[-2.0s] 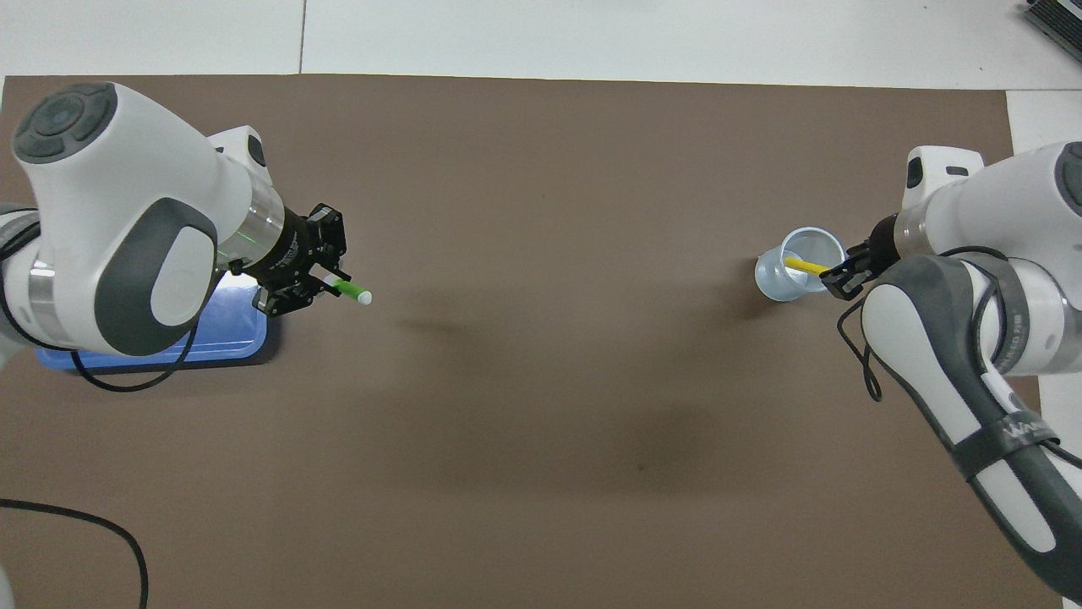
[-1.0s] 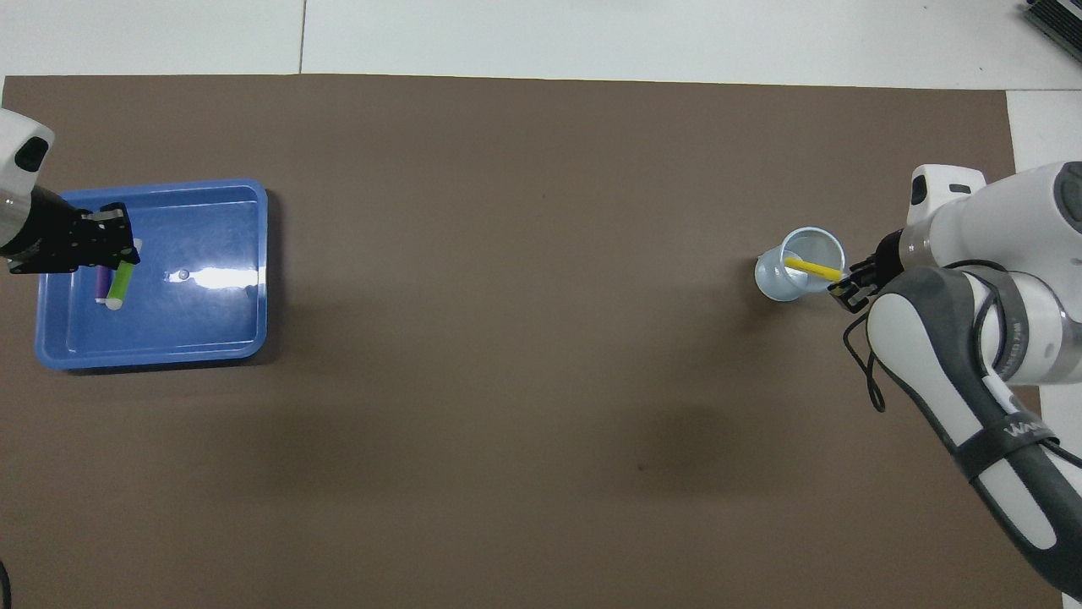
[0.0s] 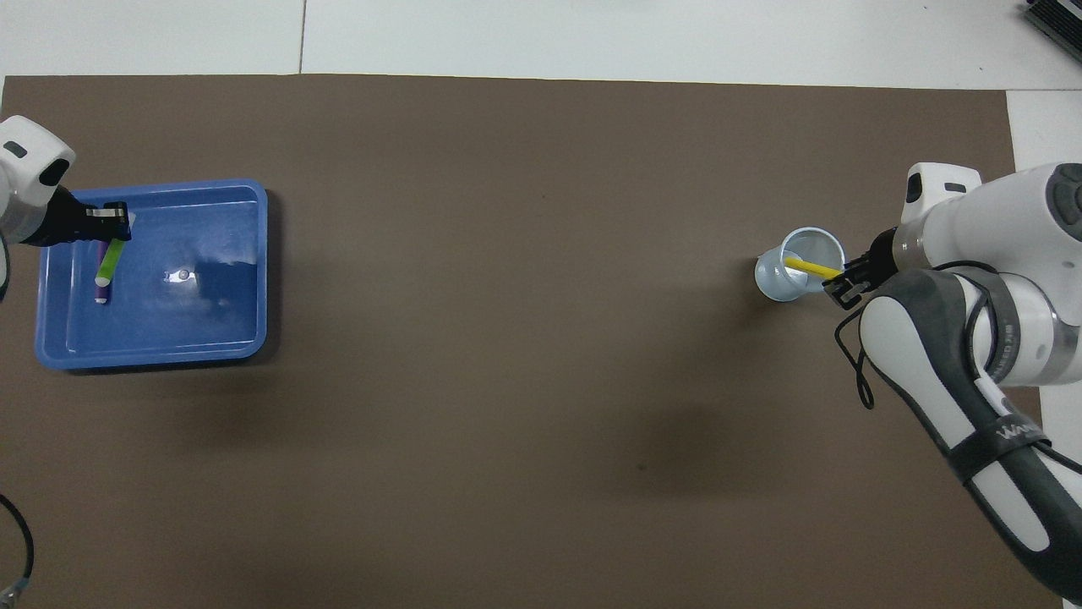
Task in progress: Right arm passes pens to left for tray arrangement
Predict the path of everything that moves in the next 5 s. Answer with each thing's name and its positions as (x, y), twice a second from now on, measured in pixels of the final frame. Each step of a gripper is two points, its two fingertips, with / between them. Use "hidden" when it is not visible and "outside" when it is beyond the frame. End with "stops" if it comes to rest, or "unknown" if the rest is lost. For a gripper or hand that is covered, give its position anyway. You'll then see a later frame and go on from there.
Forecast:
green pen: (113, 249) (123, 233) (115, 242) (135, 256) (147, 261) (147, 261) (147, 261) (147, 261) (147, 261) hidden hidden
yellow pen: (808, 267) (808, 267) (808, 267) (815, 261) (836, 261) (848, 277) (744, 262) (632, 260) (568, 259) (530, 256) (506, 260)
robot's left gripper: (122, 230)/(111, 232) (112, 212)/(101, 214) (122, 224)/(111, 226) (138, 236)/(127, 238) (149, 242)/(132, 244) (153, 242)/(123, 246) (125, 224)/(93, 233) (223, 209)/(178, 244) (299, 199)/(264, 260) (412, 215)/(397, 289) (486, 225)/(480, 299)
robot's right gripper: (847, 271)/(827, 288) (843, 272)/(829, 283) (841, 274)/(832, 281) (850, 265)/(841, 273) (876, 264)/(867, 272) (901, 282)/(891, 289) (793, 271)/(781, 274) (660, 281)/(647, 279) (588, 286)/(577, 278) (549, 279)/(538, 269) (531, 283)/(520, 273)

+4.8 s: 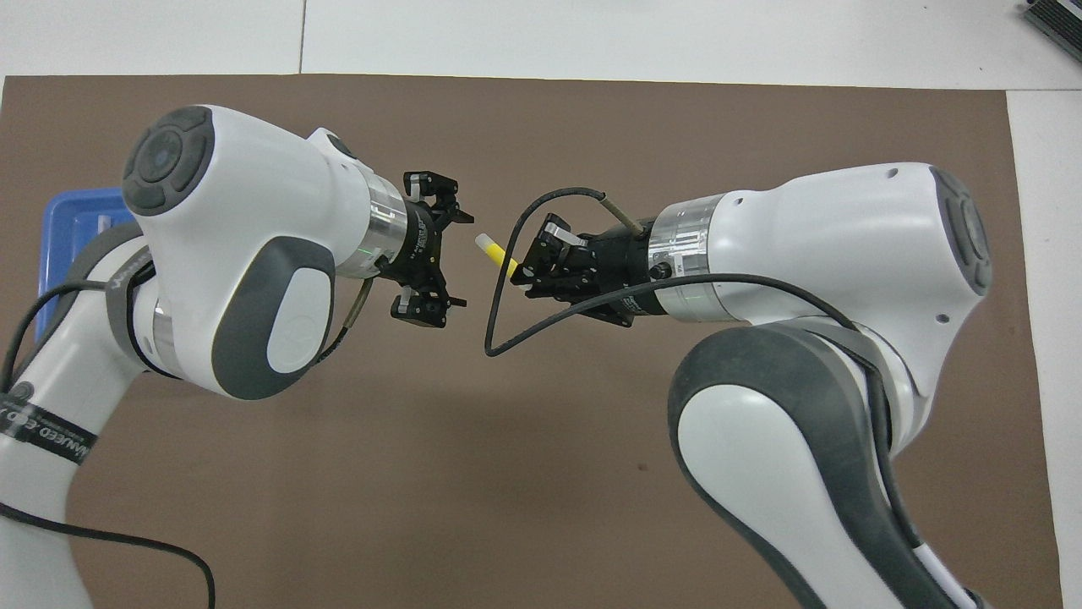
yellow pen: (506, 261) (506, 259) (506, 259) (506, 259) (506, 259) (503, 264) (499, 269) (495, 277) (473, 286) (375, 283) (238, 270)
robot's left gripper: (464, 220)/(457, 296) (503, 233)/(499, 296) (513, 241)/(509, 295) (500, 234)/(497, 288) (511, 237)/(509, 290) (515, 247)/(514, 285) (514, 260)/(513, 278) (516, 262)/(515, 279) (487, 281)/(482, 296) (379, 280)/(369, 293) (246, 273)/(234, 282)
robot's right gripper: (529, 286)/(519, 277) (531, 283)/(520, 273) (531, 283)/(520, 273) (531, 283)/(520, 273) (531, 283)/(520, 273) (531, 283)/(520, 273) (535, 278)/(524, 266) (568, 288)/(521, 243) (683, 270)/(619, 242) (882, 286)/(811, 277) (989, 280)/(905, 275)

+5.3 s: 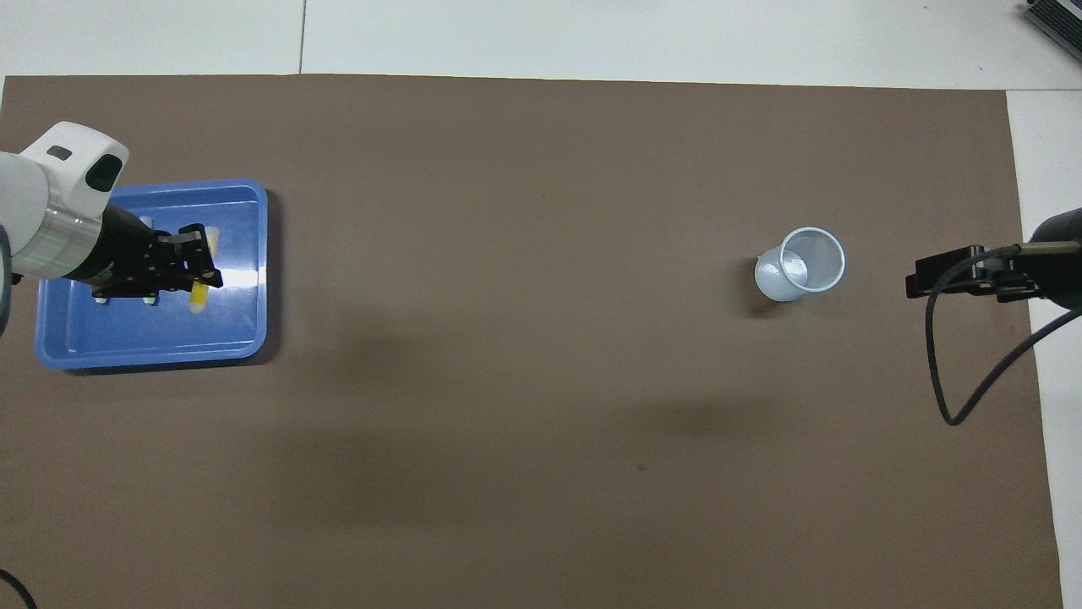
yellow pen: (203, 269) (170, 247) (186, 233) (209, 238) (213, 249) stops
robot's left gripper: (207, 277)/(194, 282) (176, 257)/(163, 260) (196, 239)/(184, 242) (217, 243)/(206, 245) (217, 263)/(206, 265) (226, 264)/(187, 271) (195, 258)/(135, 270) (143, 259)/(72, 273) (157, 265)/(77, 285) (170, 278)/(85, 298) (155, 288)/(61, 307)
robot's right gripper: (997, 293)/(912, 289) (1029, 310)/(944, 305) stops

